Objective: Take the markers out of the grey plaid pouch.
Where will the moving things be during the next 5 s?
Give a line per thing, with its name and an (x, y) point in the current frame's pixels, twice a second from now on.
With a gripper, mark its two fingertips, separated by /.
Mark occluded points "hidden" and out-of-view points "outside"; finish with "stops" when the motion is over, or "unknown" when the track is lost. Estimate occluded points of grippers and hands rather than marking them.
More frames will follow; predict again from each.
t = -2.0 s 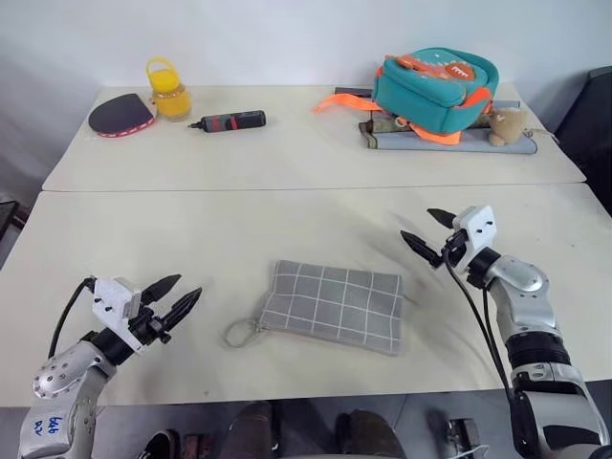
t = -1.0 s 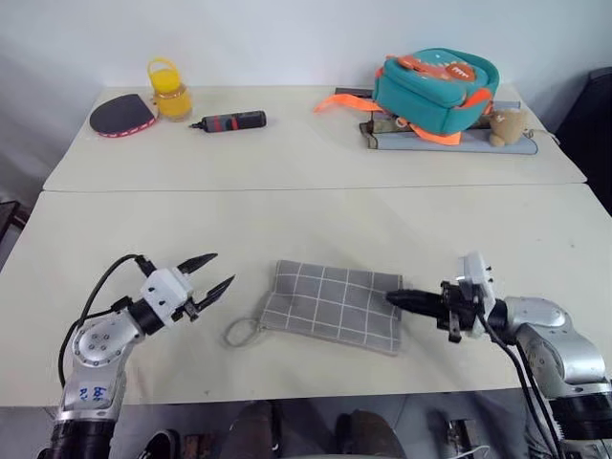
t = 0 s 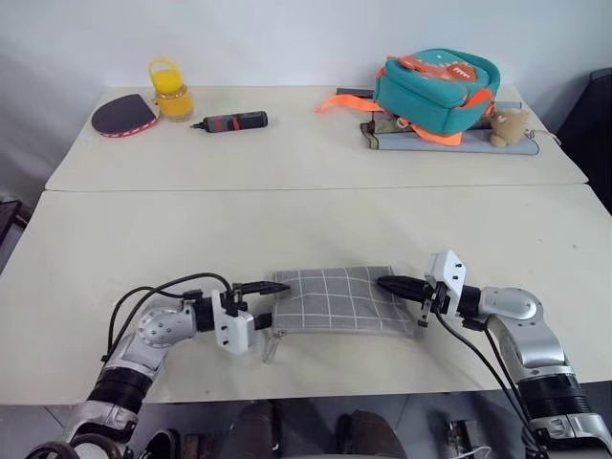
grey plaid pouch: (339, 301) (337, 295) (302, 254) (305, 232) (333, 224) (329, 225) (305, 238) (299, 235) (302, 234) (308, 237) (314, 240)
left gripper: (291, 287)/(286, 316) (291, 284)/(289, 296) (258, 257)/(257, 263) (268, 241)/(268, 247) (299, 231)/(299, 237) (296, 231)/(296, 237) (262, 246)/(262, 251) (255, 246)/(256, 251) (261, 244)/(262, 249) (267, 248)/(268, 251) (272, 244)/(273, 248)
right gripper: (377, 279)/(379, 284) (373, 270)/(375, 274) (374, 219)/(372, 224) (338, 256)/(329, 280) (281, 267)/(274, 285) (303, 263)/(304, 267) (366, 251)/(367, 254) (373, 240)/(363, 262) (319, 238)/(319, 246) (308, 251)/(308, 254) (308, 241)/(308, 248)

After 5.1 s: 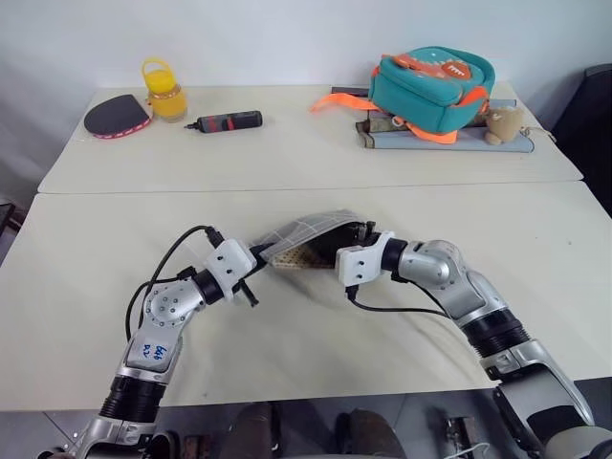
grey plaid pouch: (316, 240) (324, 247) (352, 242) (352, 249) (348, 252) (346, 254) (346, 253) (350, 242) (346, 245) stops
left gripper: (274, 244)/(274, 248) (278, 250)/(282, 255) (304, 266)/(307, 271) (318, 273)/(320, 278) (316, 273)/(317, 277) (314, 273)/(315, 277) (312, 268)/(313, 272) (312, 253)/(314, 257) (308, 261)/(310, 265) stops
right gripper: (308, 239)/(308, 247) (315, 241)/(316, 260) (341, 223)/(352, 273) (339, 232)/(346, 267) (333, 247)/(335, 263) (328, 252)/(330, 265) (325, 254)/(328, 264) (334, 243)/(336, 251) (327, 245)/(329, 253) (318, 250)/(319, 256) (318, 250)/(320, 258)

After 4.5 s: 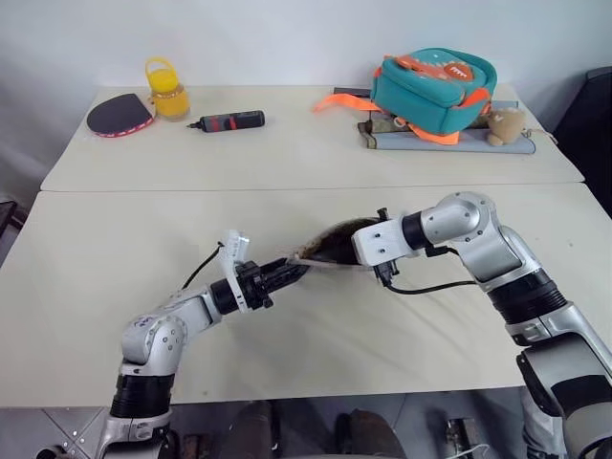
grey plaid pouch: (346, 247) (348, 248) (348, 249) (344, 249) (335, 248) (331, 246) (335, 247) (338, 248) (341, 250) (343, 252) (346, 251)
green highlighter marker: hidden hidden hidden hidden hidden hidden hidden hidden (416, 171) hidden (435, 235)
left gripper: (305, 259)/(310, 266) (304, 259)/(311, 268) (303, 259)/(311, 269) (304, 262)/(307, 267) (301, 265)/(304, 269) (297, 262)/(300, 267) (293, 260)/(296, 264) stops
right gripper: (318, 250)/(319, 256) (318, 250)/(320, 258) (318, 250)/(320, 260) (316, 251)/(319, 264) (308, 255)/(311, 268) (311, 249)/(313, 257) (348, 215)/(346, 226) (385, 181)/(379, 195) (411, 172)/(404, 186) (412, 212)/(410, 226) (376, 163)/(372, 183)

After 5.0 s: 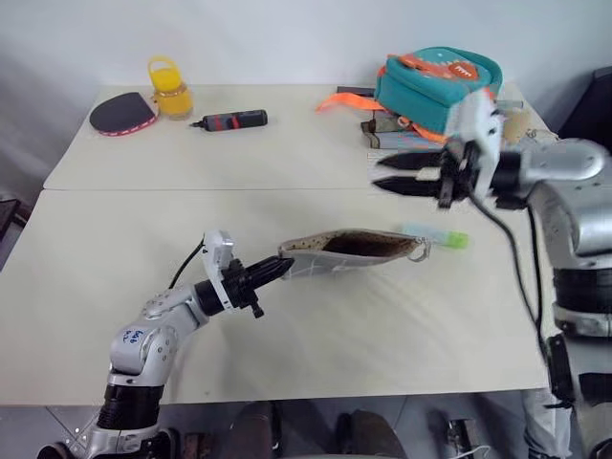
grey plaid pouch: (346, 251) (349, 259) (353, 268) (355, 271) (350, 270) (348, 274) (350, 272) (353, 259) (344, 243) (316, 236) (297, 234)
black marker with red cap: hidden hidden hidden hidden hidden hidden hidden hidden (366, 248) (379, 250) (393, 256)
left gripper: (292, 256)/(295, 260) (298, 264)/(301, 268) (305, 272)/(308, 276) (308, 273)/(311, 277) (305, 271)/(307, 275) (303, 273)/(306, 277) (305, 273)/(308, 277) (310, 264)/(313, 268) (300, 253)/(303, 259) (264, 245)/(268, 253) (252, 251)/(253, 273)
right gripper: (376, 163)/(372, 183) (364, 202)/(364, 218) (353, 242)/(355, 253) (340, 265)/(344, 276) (328, 265)/(333, 278) (322, 270)/(326, 282) (331, 267)/(333, 274) (342, 250)/(344, 259) (350, 241)/(350, 251) (374, 244)/(373, 254) (390, 248)/(387, 262)

